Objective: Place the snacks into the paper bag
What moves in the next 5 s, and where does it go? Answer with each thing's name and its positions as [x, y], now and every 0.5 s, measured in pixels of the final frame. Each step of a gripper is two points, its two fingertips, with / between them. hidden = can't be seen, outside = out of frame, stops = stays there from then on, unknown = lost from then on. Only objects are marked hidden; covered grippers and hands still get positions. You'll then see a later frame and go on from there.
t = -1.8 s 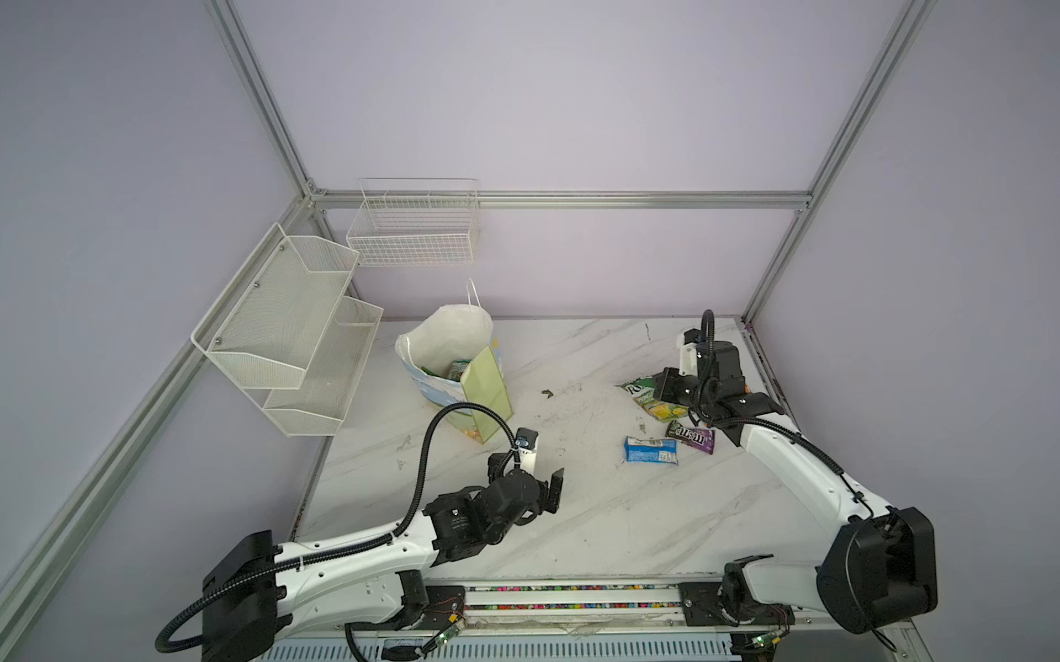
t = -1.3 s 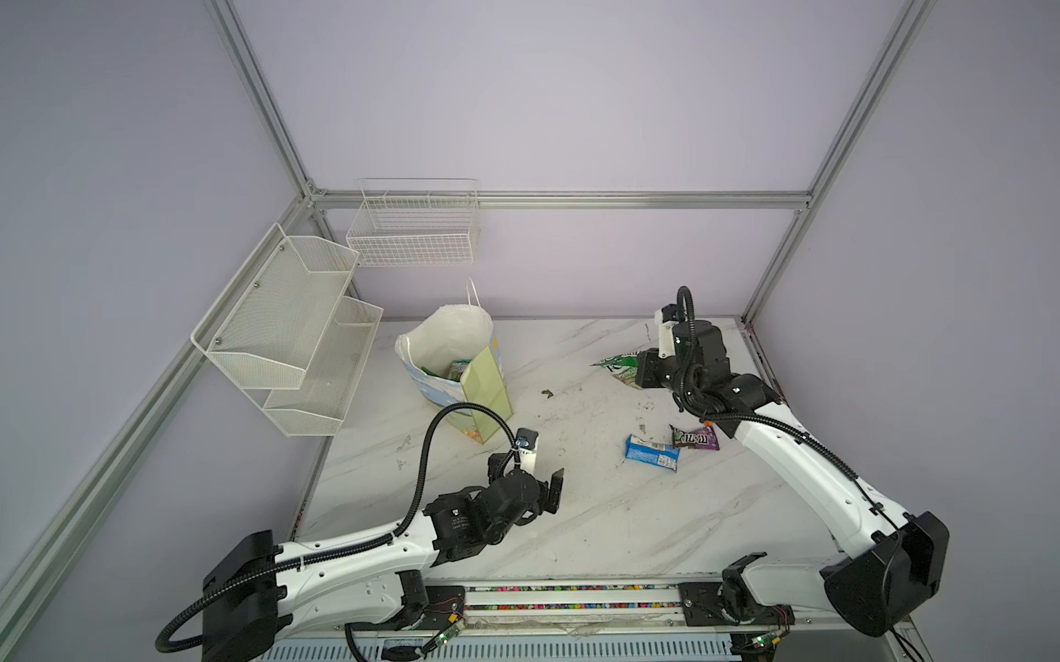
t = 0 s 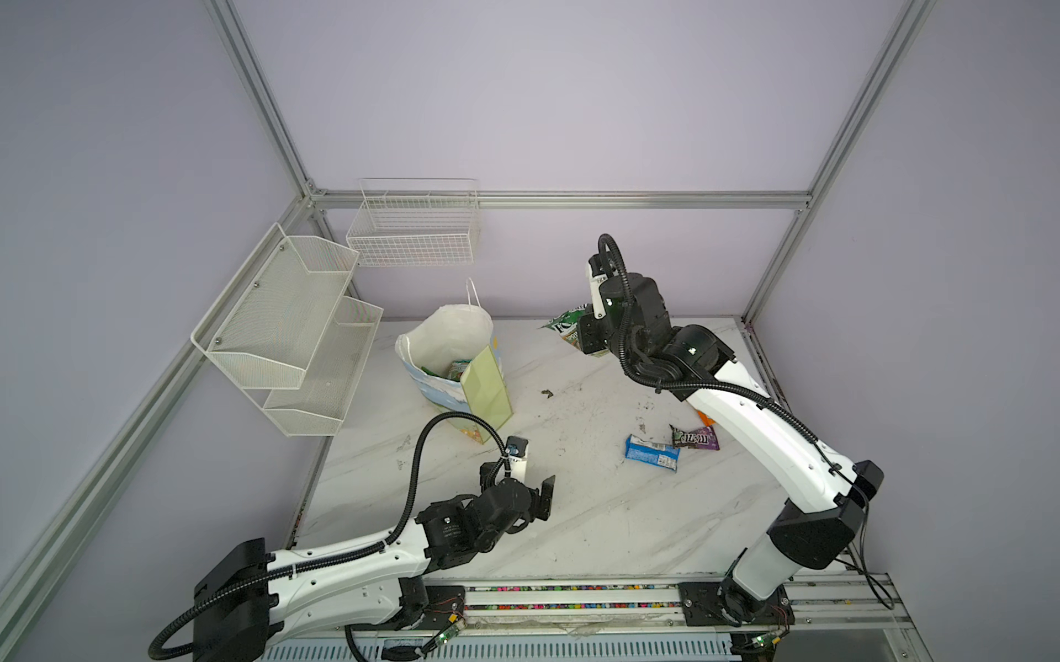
green and yellow snack pouch: [575, 328] [555, 316] [520, 309] [497, 308] [470, 308] [447, 311] [432, 313] [426, 311] [423, 308] [417, 312] [419, 327]
robot's left gripper: [511, 464]/[553, 478] [510, 467]/[552, 481] [508, 473]/[550, 487] [509, 475]/[551, 489] [509, 475]/[551, 489] [507, 479]/[548, 493] [502, 482]/[543, 494] stops
robot's right gripper: [586, 311]/[587, 310] [564, 294]/[565, 293] [532, 291]/[534, 290] [509, 292]/[511, 291] [482, 286]/[483, 285] [455, 291]/[457, 290] [436, 291]/[438, 291] [430, 294]/[432, 293] [430, 281]/[432, 280] [423, 289]/[424, 289] [421, 297]/[422, 297]

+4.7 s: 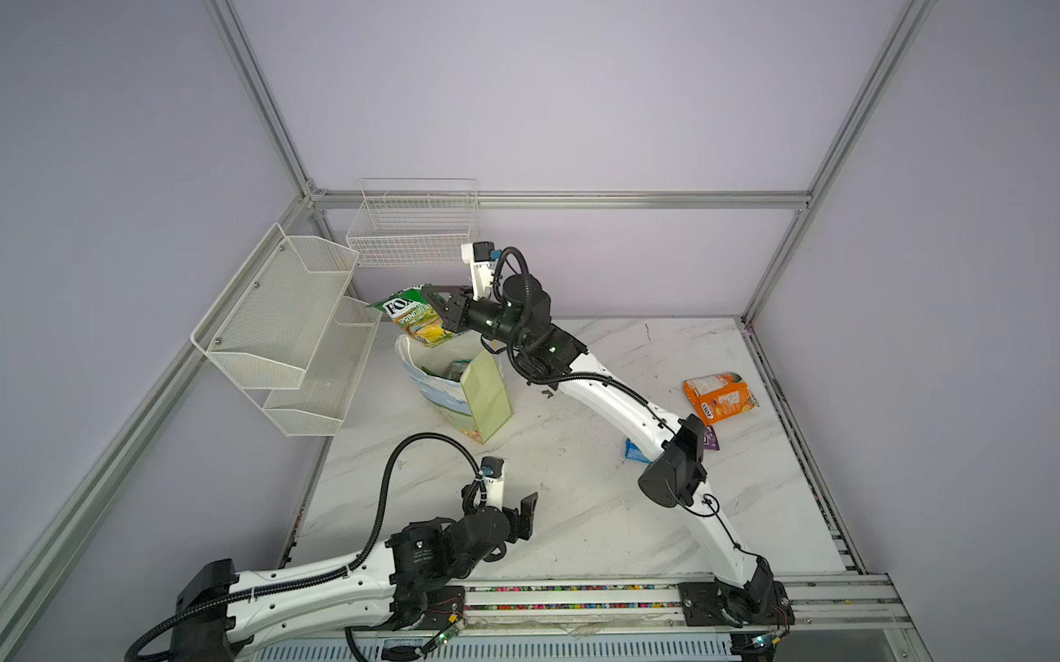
green and yellow snack pouch: [414, 314] [423, 335] [432, 355] [441, 376] stops
robot's left gripper: [496, 484]/[536, 495] [495, 484]/[535, 495] [493, 485]/[533, 496] [492, 487]/[531, 497] [492, 487]/[531, 498] [494, 489]/[535, 502] [526, 464]/[566, 480] [574, 450]/[611, 466] [599, 446]/[632, 458] [615, 444]/[644, 453] [621, 446]/[645, 453]
robot's right gripper: [421, 290]/[422, 290] [421, 297]/[422, 297] [421, 299]/[422, 299] [416, 297]/[426, 298] [426, 304]/[444, 303] [501, 294]/[535, 294] [572, 316]/[612, 319] [637, 346]/[678, 356] [670, 377]/[710, 393] [693, 381]/[729, 401] [694, 383]/[728, 404]

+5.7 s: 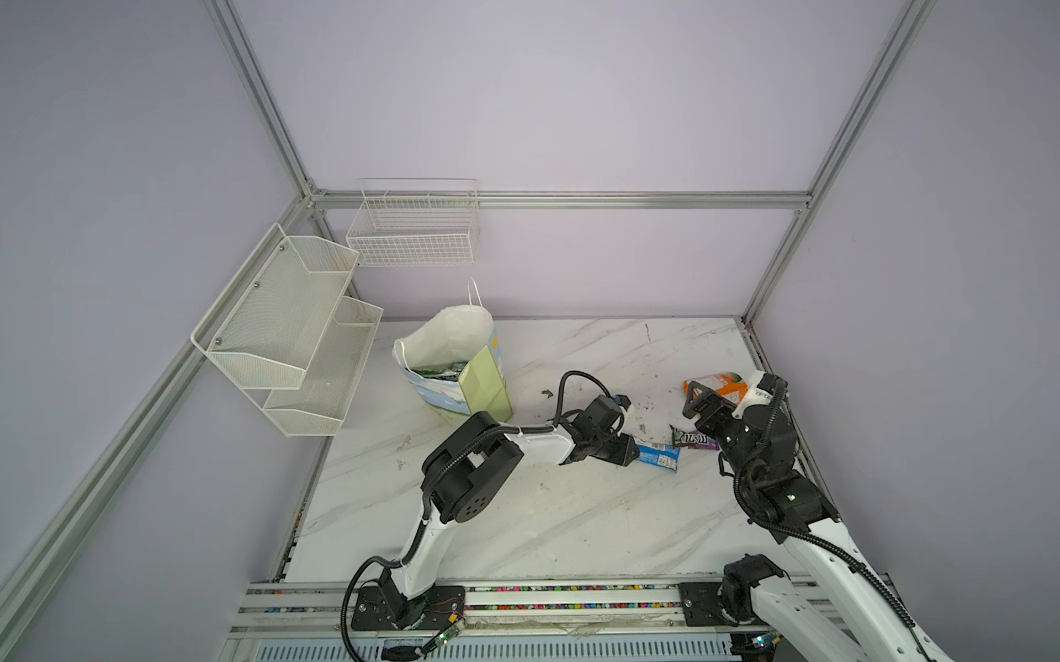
blue snack packet: [653, 453] [658, 455] [656, 445] [638, 417] [636, 394] [611, 366] [582, 340] [537, 320] [500, 306] [464, 304] [438, 306]
robot's left gripper: [629, 451]/[639, 453] [633, 450]/[634, 450] [637, 436]/[638, 436] [643, 415]/[644, 416] [641, 394]/[642, 394] [620, 360]/[622, 360] [586, 342]/[588, 342] [545, 323]/[547, 324] [505, 309]/[507, 309] [466, 302]/[468, 302] [442, 303]/[444, 303]
robot's right gripper: [693, 383]/[726, 403] [692, 384]/[725, 403] [693, 384]/[726, 403] [693, 385]/[726, 405] [695, 385]/[728, 405] [688, 389]/[720, 408] [675, 393]/[706, 410] [663, 396]/[691, 411] [658, 398]/[685, 412] stops

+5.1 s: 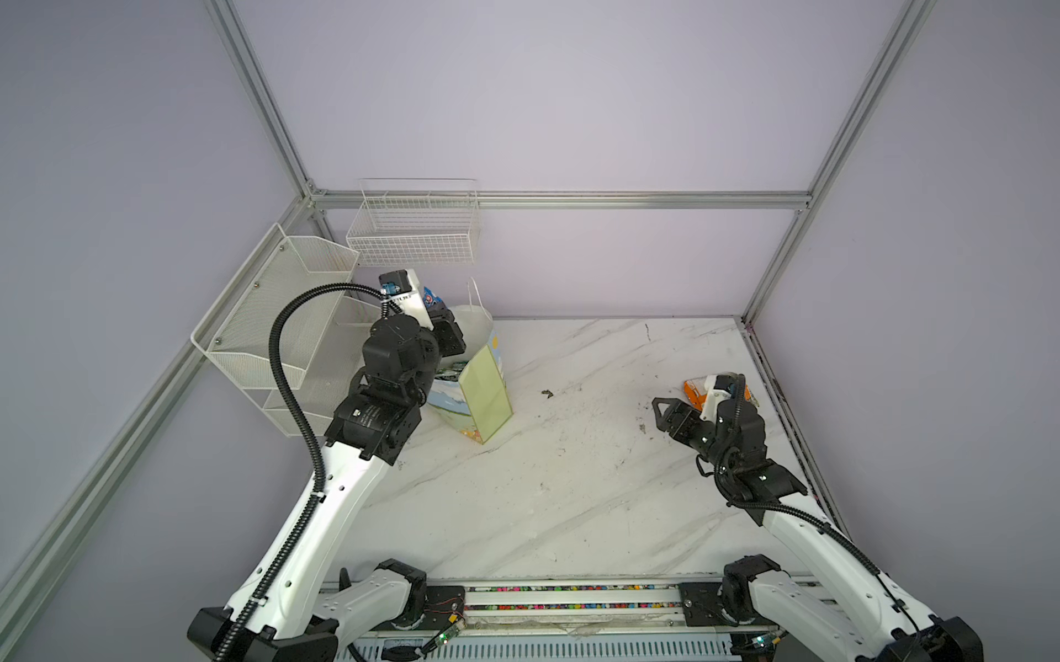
blue snack packet: [434, 306] [438, 316] [454, 367] hidden hidden hidden hidden hidden hidden hidden hidden
robot's left gripper: [442, 305]/[444, 305] [444, 312]/[446, 312] [432, 321]/[471, 309] [454, 322]/[496, 316] [504, 333]/[547, 341] [538, 383]/[576, 398] [538, 407]/[574, 421] [536, 415]/[571, 428] [534, 418]/[568, 431] stops
robot's right gripper: [655, 401]/[680, 414] [654, 401]/[680, 414] [654, 401]/[679, 414] [652, 403]/[678, 416] [656, 397]/[682, 412] [679, 383]/[706, 402] [718, 399]/[744, 426] [706, 421]/[730, 444] [704, 426]/[723, 443] [703, 427]/[715, 438] [704, 433]/[708, 436]

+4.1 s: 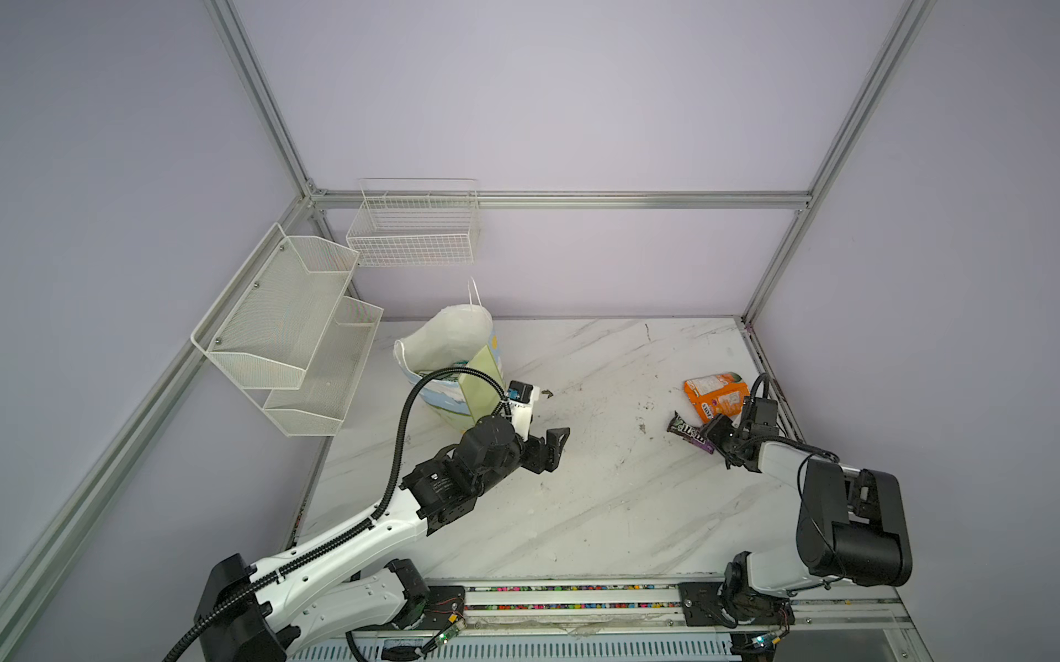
brown and purple candy packet: [692, 434] [691, 431] [690, 428] [689, 424] [690, 411] [672, 390] [641, 356] [603, 329] [535, 326] [483, 328] [461, 336]
robot's left gripper: [534, 418]/[568, 431] [532, 422]/[566, 434] [529, 421]/[564, 432] [528, 428]/[562, 438] [526, 446]/[560, 456] [527, 457]/[560, 468] [525, 472]/[558, 483] [528, 476]/[561, 488] [524, 482]/[556, 494] stops
robot's right gripper: [703, 426]/[721, 442] [704, 429]/[712, 437] [704, 433]/[707, 436] [706, 426]/[708, 428] [709, 412]/[710, 413] [690, 388]/[691, 389] [661, 351]/[662, 351] [622, 321]/[624, 322] [553, 310]/[555, 310] [498, 310]/[500, 310] [480, 319]/[481, 318]

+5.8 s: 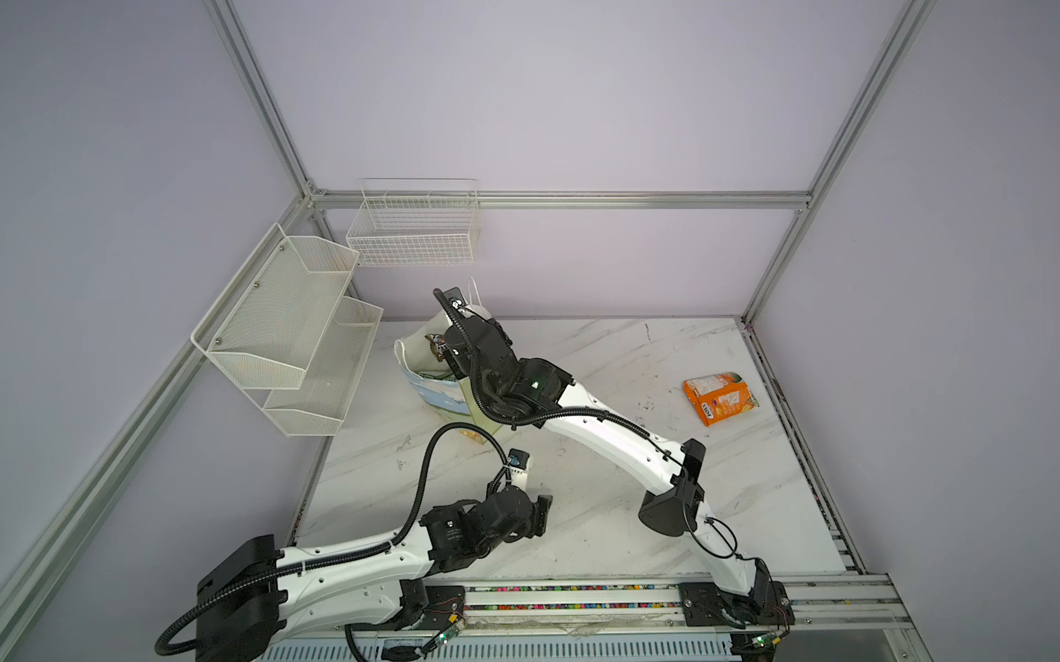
brown and purple candy packet: [446, 344] [442, 343] [443, 343] [444, 344] hidden [455, 371] stops
robot's right gripper: [462, 327]/[464, 326] [458, 323]/[460, 322] [458, 324]/[460, 323] [459, 324]/[461, 322] [445, 331]/[471, 317] [507, 313]/[543, 303] [586, 315]/[623, 316] [654, 332]/[686, 343] [708, 344]/[733, 366] [745, 383]/[766, 416] [752, 390]/[769, 423]

